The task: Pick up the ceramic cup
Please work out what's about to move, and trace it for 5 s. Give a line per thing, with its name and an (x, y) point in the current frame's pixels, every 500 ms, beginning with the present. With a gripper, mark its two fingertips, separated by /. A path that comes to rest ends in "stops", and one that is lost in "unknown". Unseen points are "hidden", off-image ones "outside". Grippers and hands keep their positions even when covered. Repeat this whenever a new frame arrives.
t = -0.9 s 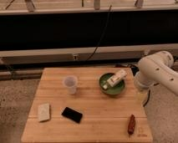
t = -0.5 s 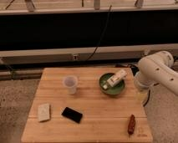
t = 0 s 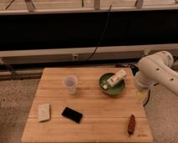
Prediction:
robot's right gripper: (138, 103)/(133, 83) (138, 103)/(133, 83) (134, 102)/(127, 82) (124, 97)/(116, 78) (117, 92)/(108, 75) (109, 89)/(99, 73) (104, 89)/(93, 73) (101, 89)/(89, 74) (95, 89)/(83, 76) (92, 90)/(79, 77) (89, 91)/(76, 79)

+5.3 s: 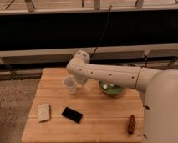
translucent white cup: (71, 84) (71, 84) (71, 84) (71, 84) (71, 84) (71, 85) (70, 85) (69, 85) (67, 86) (66, 87) (66, 87)
robot's right gripper: (88, 92)/(75, 80) (86, 93)/(73, 82) (85, 94)/(71, 83) (84, 95)/(69, 85) (82, 95)/(68, 85) (81, 96)/(66, 87) (80, 96)/(66, 87) (77, 95)/(66, 89) (77, 95)/(64, 88) (72, 93)/(69, 91) (71, 91)/(70, 90)

